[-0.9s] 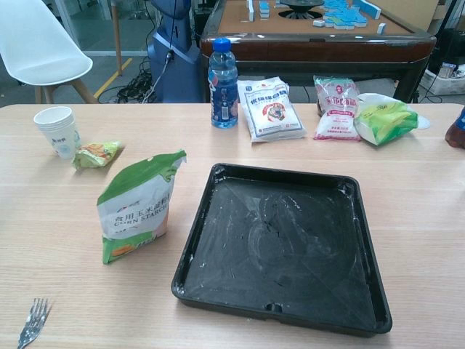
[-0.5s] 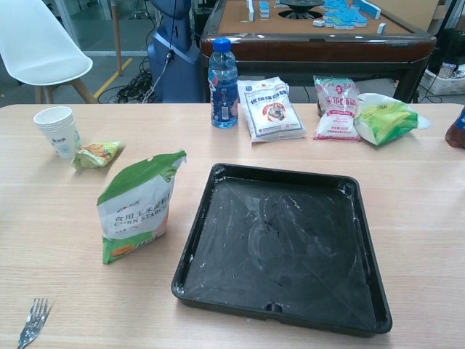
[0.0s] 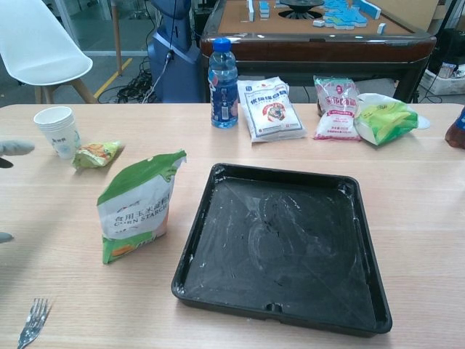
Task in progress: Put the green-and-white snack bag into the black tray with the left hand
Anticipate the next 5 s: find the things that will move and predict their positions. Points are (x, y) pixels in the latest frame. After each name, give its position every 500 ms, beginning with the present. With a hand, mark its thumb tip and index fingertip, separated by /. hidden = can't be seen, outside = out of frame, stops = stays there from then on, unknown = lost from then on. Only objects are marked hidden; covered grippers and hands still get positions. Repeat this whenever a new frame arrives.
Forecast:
green-and-white corn starch bag: (137, 205) (137, 205) (137, 205) (142, 200) (142, 194) (141, 182) (159, 182) (178, 214) (174, 228) (174, 236) (176, 233)
left robot hand: (12, 237)/(34, 147) (84, 249)/(100, 166) (126, 251)/(133, 174) (148, 237)/(150, 184) (150, 223)/(150, 191) (147, 202)/(150, 174) (151, 185)/(164, 162) (164, 199)/(182, 183) (162, 213)/(179, 197) (165, 221)/(181, 205) (169, 218)/(186, 202)

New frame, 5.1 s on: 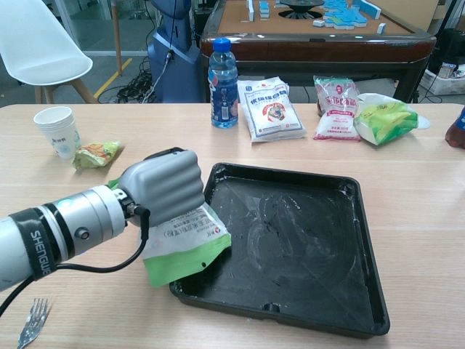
green-and-white corn starch bag: (175, 232) (177, 239) (182, 223) (177, 229) (184, 212) (170, 184) (164, 181) (169, 192) (176, 197) (178, 199) (187, 219)
left robot hand: (169, 217)/(185, 201) (169, 225)/(183, 210) (174, 207)/(190, 192) (168, 213)/(183, 198) (173, 200)/(189, 182) (166, 190)/(173, 166) (164, 197)/(166, 171) (170, 208)/(171, 181) (171, 215)/(181, 169) (158, 218)/(176, 159) (121, 207)/(145, 141)

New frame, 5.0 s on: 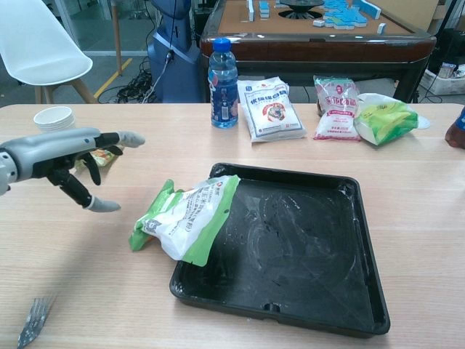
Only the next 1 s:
left robot hand: (121, 207)/(145, 141) (62, 171)/(79, 100) outside

